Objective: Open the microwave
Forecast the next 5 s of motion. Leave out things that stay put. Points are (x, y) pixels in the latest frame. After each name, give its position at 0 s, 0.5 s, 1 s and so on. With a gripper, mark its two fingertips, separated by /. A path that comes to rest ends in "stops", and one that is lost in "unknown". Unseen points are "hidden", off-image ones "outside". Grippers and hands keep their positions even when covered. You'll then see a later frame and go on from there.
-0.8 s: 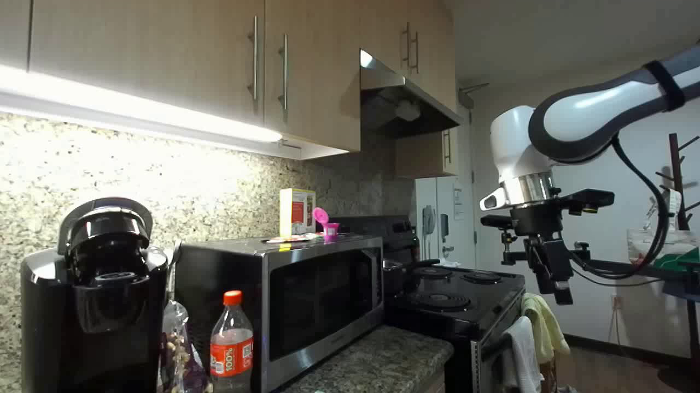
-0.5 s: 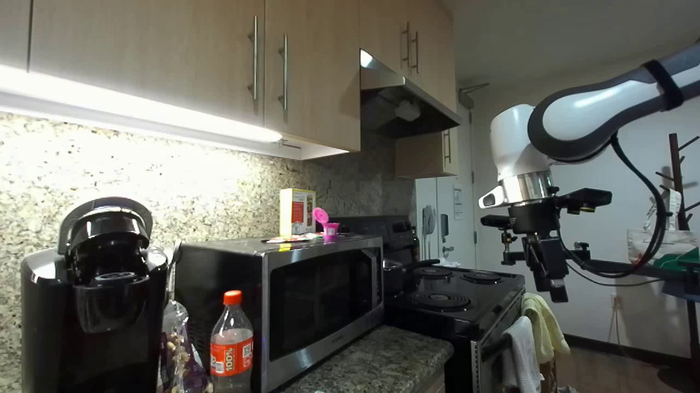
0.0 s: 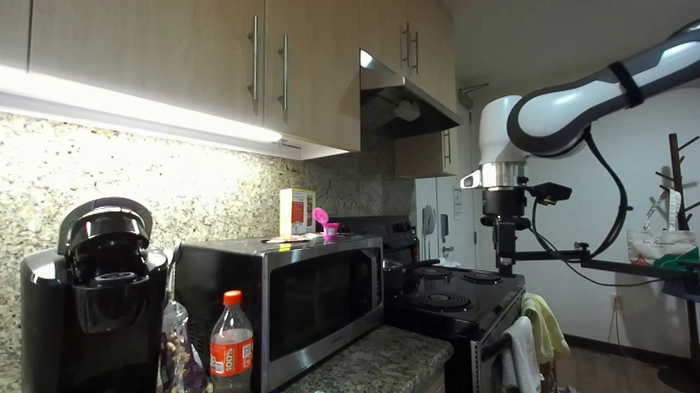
gripper: (503, 269)/(507, 278) (457, 248)/(451, 255) (451, 248)/(444, 255) (427, 243)/(416, 249) (398, 252)/(385, 258) (386, 254)/(374, 260) (377, 262)/(369, 267) (372, 266)/(367, 270) stops

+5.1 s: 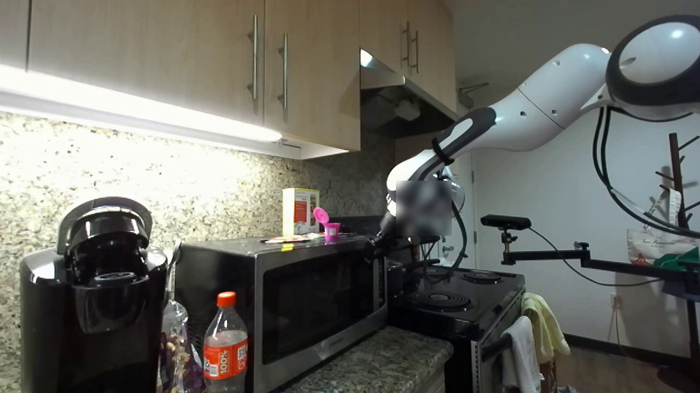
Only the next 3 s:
gripper: (370, 268)/(364, 269) (371, 268)/(365, 270) (387, 273)/(381, 275) (421, 280)/(411, 285) (454, 271)/(454, 278) (434, 258)/(444, 267) (417, 254)/(425, 268)

